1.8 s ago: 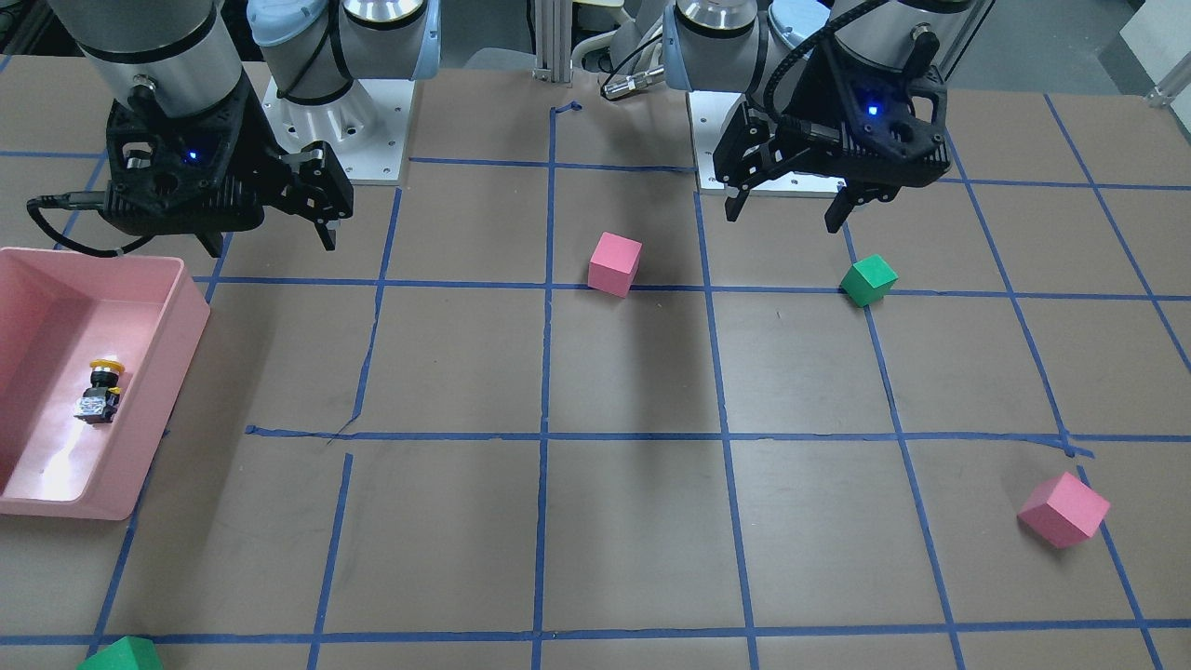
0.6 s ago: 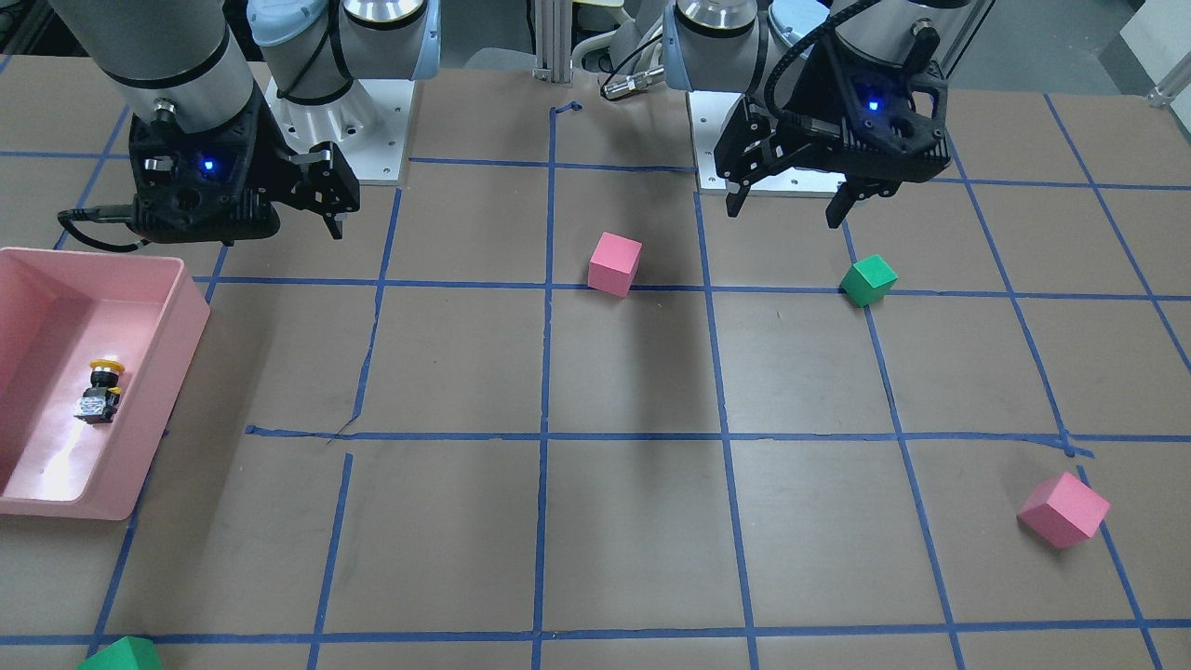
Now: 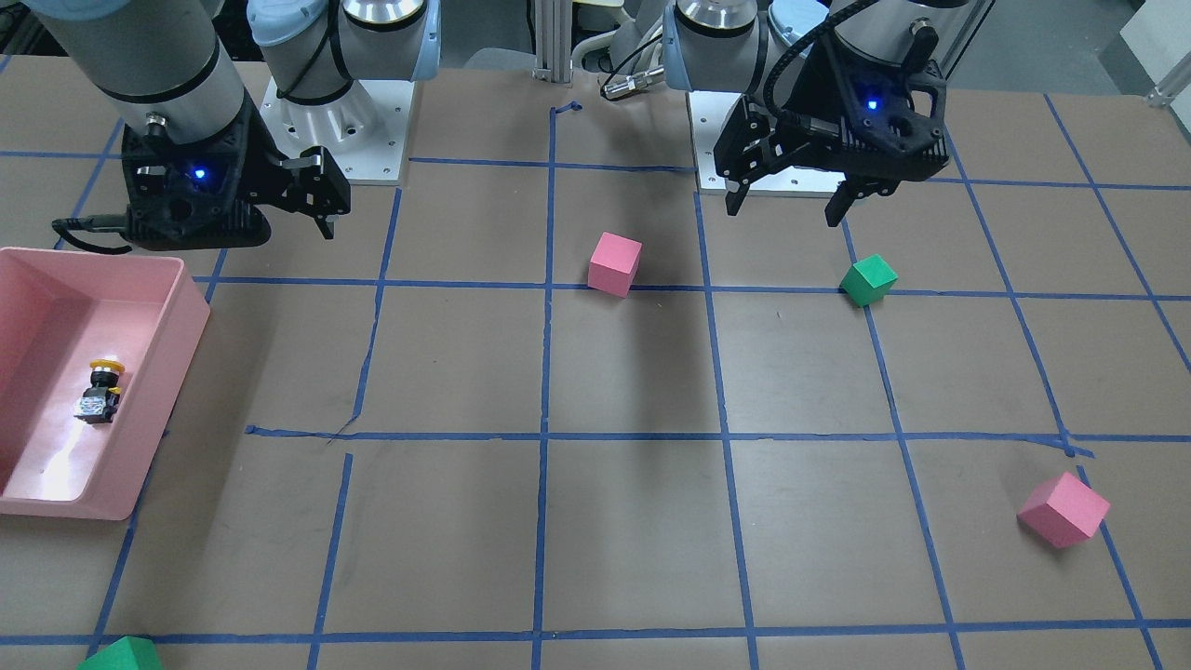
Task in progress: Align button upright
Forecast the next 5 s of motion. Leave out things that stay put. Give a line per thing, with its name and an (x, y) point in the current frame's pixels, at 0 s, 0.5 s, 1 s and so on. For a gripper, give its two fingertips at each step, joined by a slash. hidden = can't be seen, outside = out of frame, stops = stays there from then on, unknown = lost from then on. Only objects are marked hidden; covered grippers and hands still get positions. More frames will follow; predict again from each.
robot's right gripper: (326, 232)/(228, 237) (219, 293)/(121, 290) (99, 346)/(5, 343) (90, 355)/(11, 347) (99, 364)/(22, 353) (106, 368)/(34, 360) (124, 367)/(54, 363) (132, 371)/(64, 366) (132, 372)/(75, 368) (116, 374)/(86, 372) (86, 373)/(54, 370)

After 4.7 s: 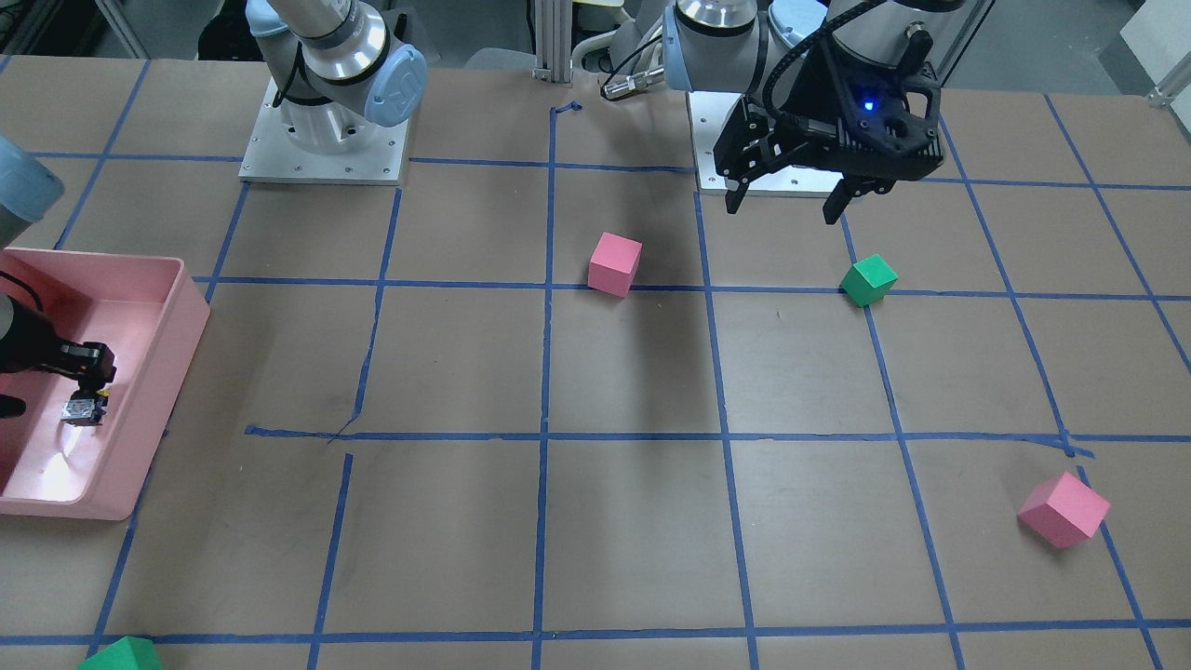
yellow-capped black push button: (87, 398) (99, 406) (110, 414) (152, 421) (289, 423) (390, 434) (448, 451) (484, 467) (508, 482) (540, 484) (552, 481)
robot's right gripper: (107, 375)/(77, 373) (76, 370)/(42, 367) (73, 375)/(32, 376) (163, 394)/(124, 398) (309, 398)/(272, 401) (406, 401)/(371, 402) (471, 423)/(439, 423) (506, 445)/(476, 444) (531, 457)/(502, 455) (552, 458)/(523, 455) (569, 454)/(540, 451)

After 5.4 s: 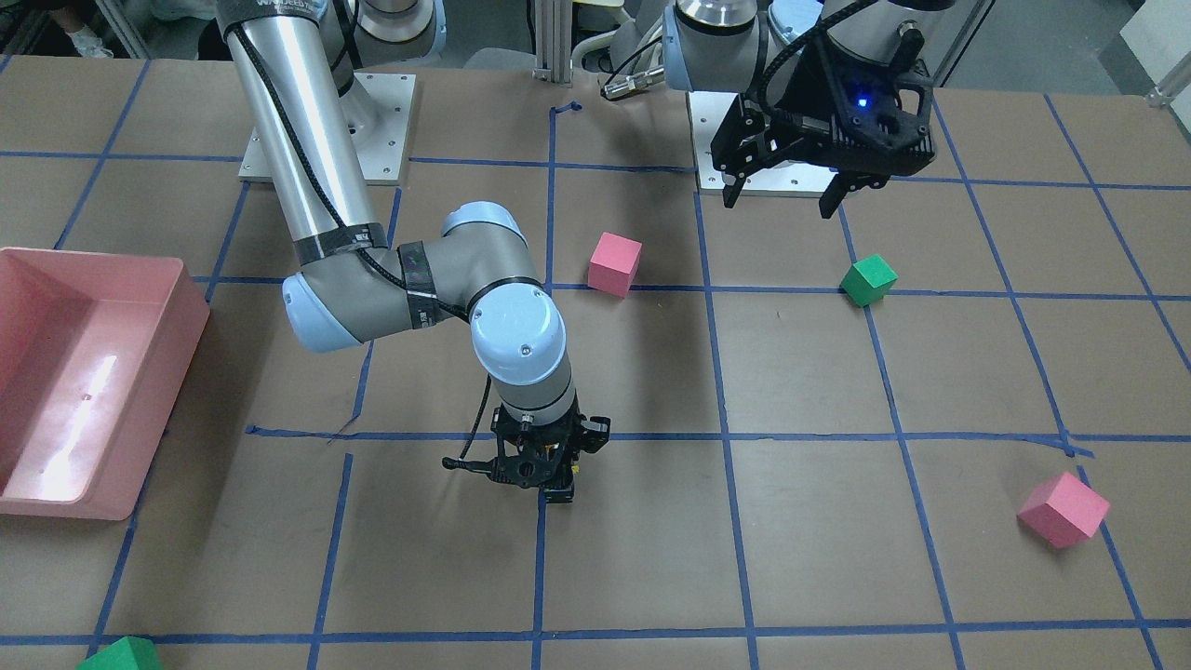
robot's right gripper: (573, 453)/(544, 450) (576, 452)/(547, 449) (576, 451)/(546, 448) (590, 451)/(534, 444) (579, 443)/(508, 440) (507, 437)/(430, 440) (414, 406)/(330, 410) (363, 356)/(277, 356) (349, 324)/(258, 323) (346, 302)/(253, 300) (344, 299)/(250, 297)

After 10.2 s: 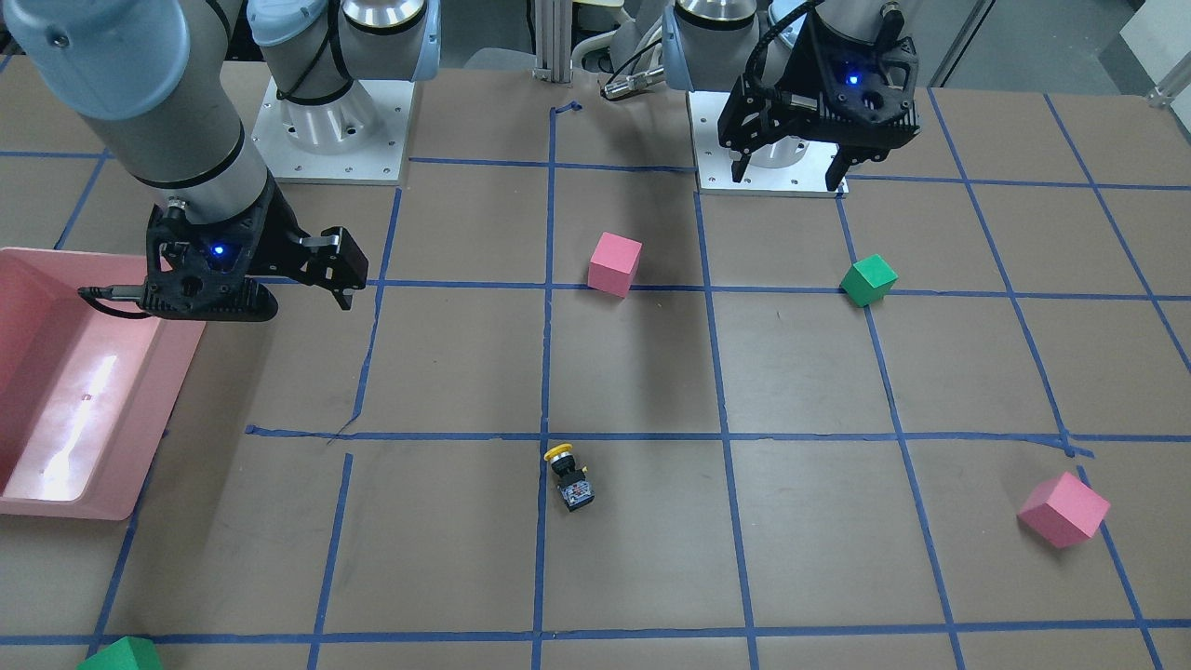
robot's left gripper: (824, 184)/(738, 177) (824, 183)/(739, 177) (824, 183)/(739, 177) (824, 183)/(738, 177) (817, 188)/(732, 181) (797, 231)/(717, 229) (734, 284)/(658, 288) (682, 338)/(609, 347) (627, 381)/(558, 394) (592, 410)/(528, 428) (583, 444)/(526, 461)

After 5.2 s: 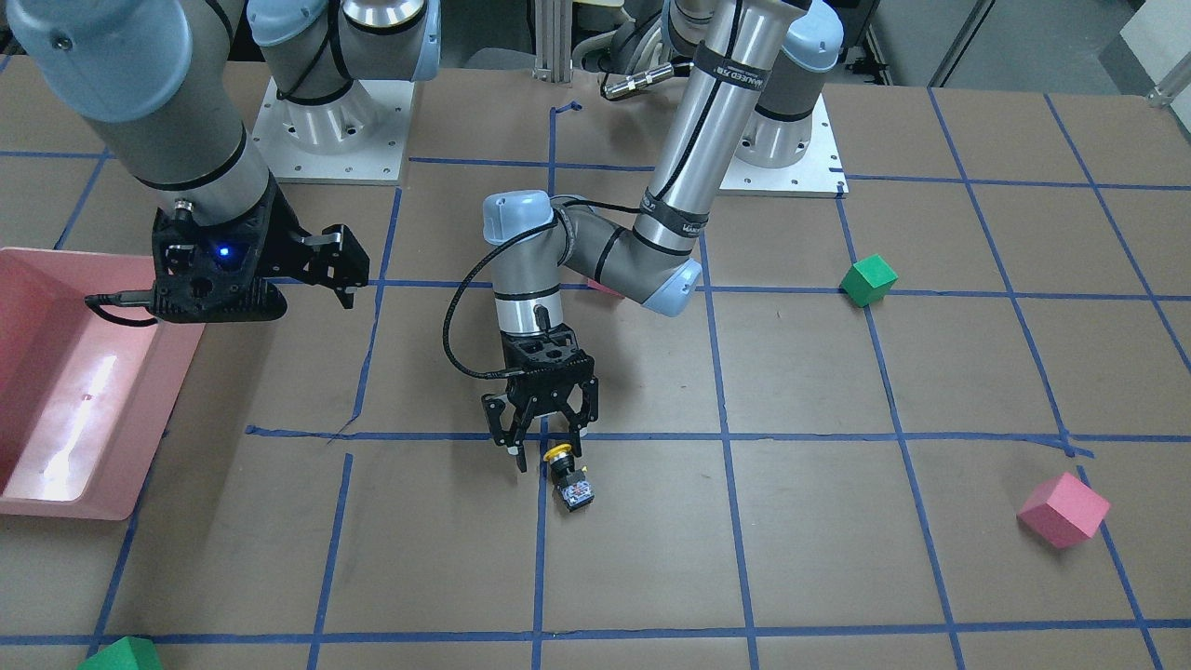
yellow-capped black push button: (569, 476) (572, 475) (574, 473) (570, 460) (560, 436) (551, 417) (544, 412) (541, 416) (544, 432) (546, 445) (547, 450)
robot's left gripper: (578, 453)/(524, 469) (579, 453)/(533, 466) (577, 453)/(550, 461) (563, 432)/(534, 439) (564, 404)/(536, 412) (541, 387)/(515, 394) (552, 394)/(527, 403) (547, 405)/(523, 414) (552, 425)/(527, 436) (559, 429)/(533, 439) (607, 430)/(548, 454)
robot's right gripper: (346, 301)/(255, 304) (346, 301)/(254, 304) (347, 300)/(255, 304) (343, 300)/(251, 302) (343, 277)/(247, 283) (357, 276)/(264, 285) (356, 277)/(263, 286) stops

